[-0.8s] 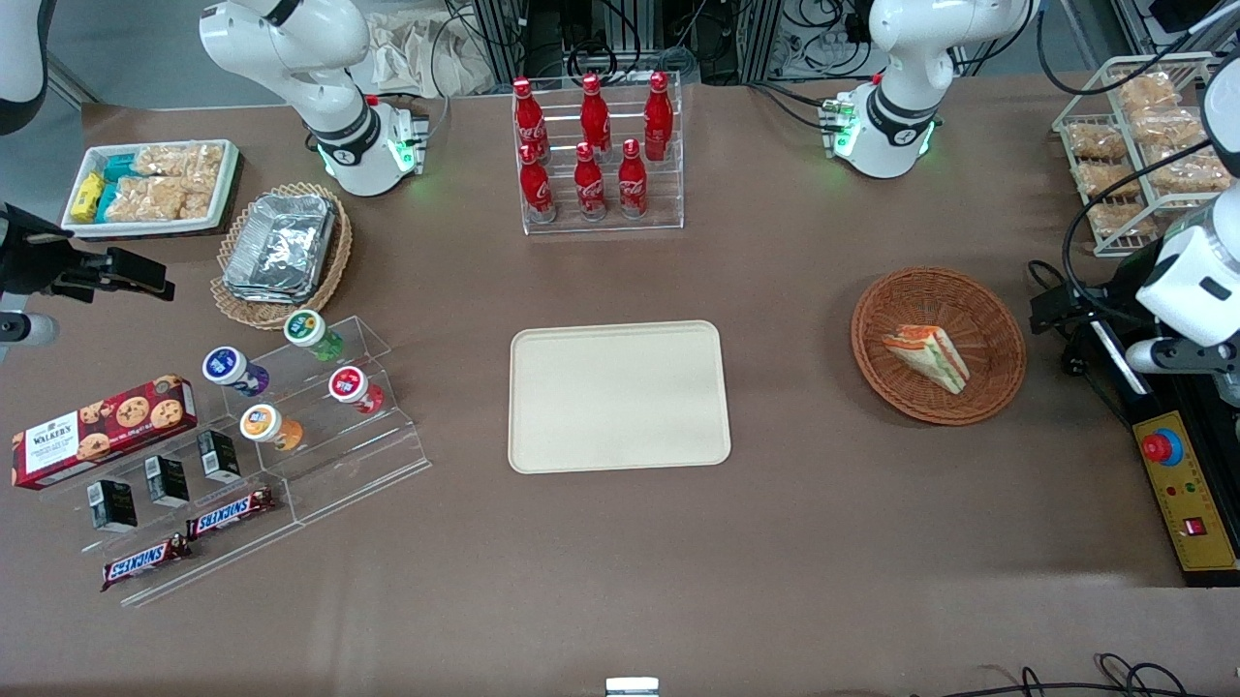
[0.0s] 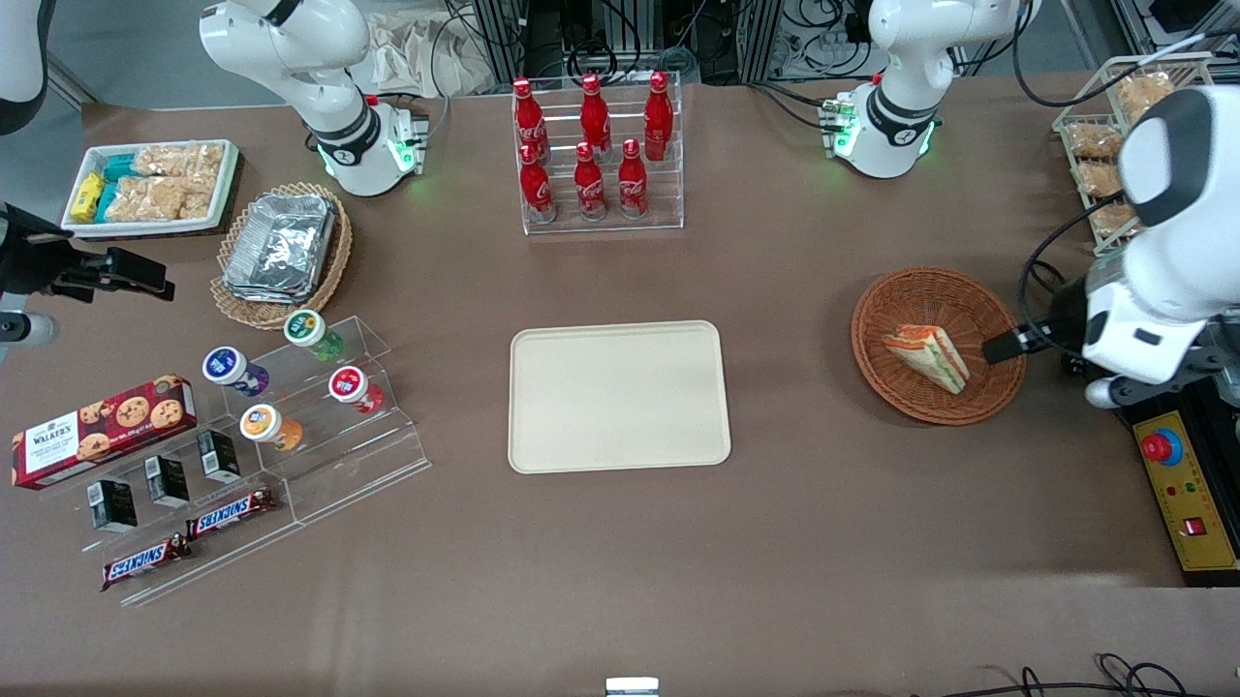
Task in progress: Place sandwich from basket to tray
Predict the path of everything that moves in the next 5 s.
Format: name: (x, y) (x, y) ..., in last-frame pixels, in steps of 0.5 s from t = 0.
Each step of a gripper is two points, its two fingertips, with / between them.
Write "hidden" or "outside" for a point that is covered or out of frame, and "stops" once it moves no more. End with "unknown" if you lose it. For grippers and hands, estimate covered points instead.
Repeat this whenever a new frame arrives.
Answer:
wrapped triangular sandwich: (930, 356) (930, 356) (930, 356) (930, 356) (930, 356) (957, 358) (950, 366) (892, 371) hidden hidden hidden
gripper: (991, 357)/(1053, 335) (937, 362)/(974, 324) (923, 357)/(953, 318) (917, 359)/(947, 320) (919, 356)/(933, 337) (941, 358)/(951, 345) (983, 361)/(995, 351) (893, 361)/(909, 356) (771, 366)/(786, 363) (724, 394)/(738, 392) (686, 385)/(700, 383)

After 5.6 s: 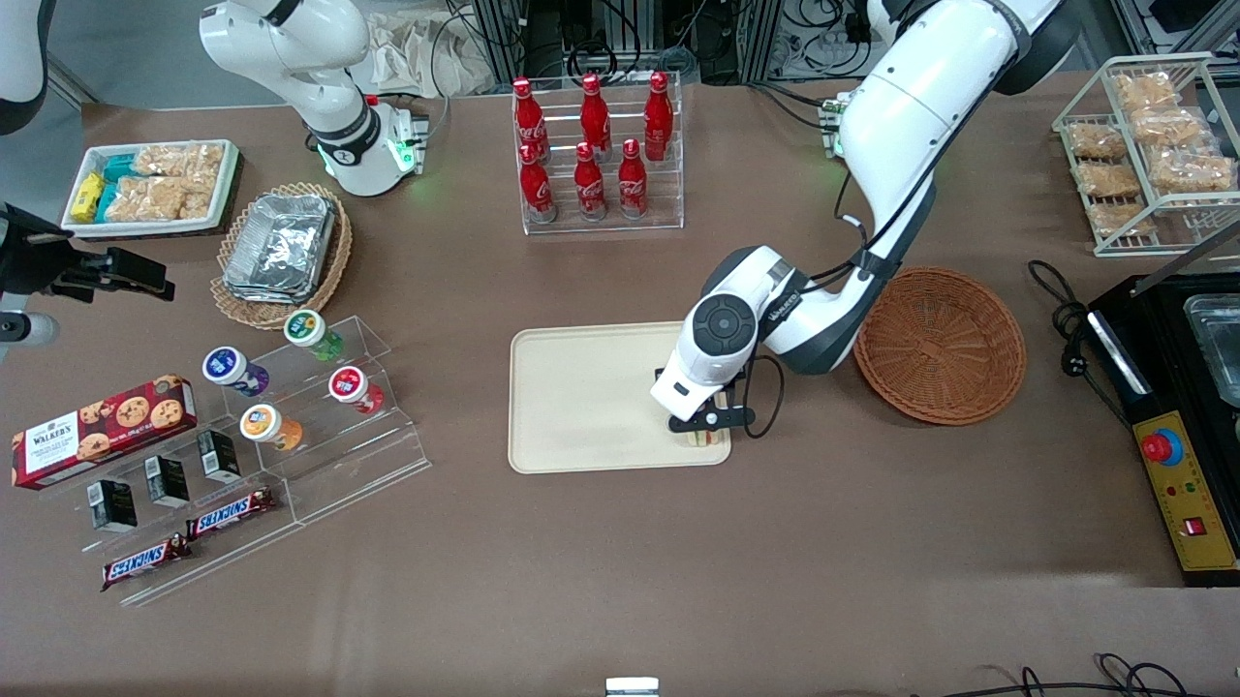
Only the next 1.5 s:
gripper: (685, 388)/(704, 386) (670, 388)/(721, 382) (691, 402)/(746, 391) (801, 411)/(861, 386)

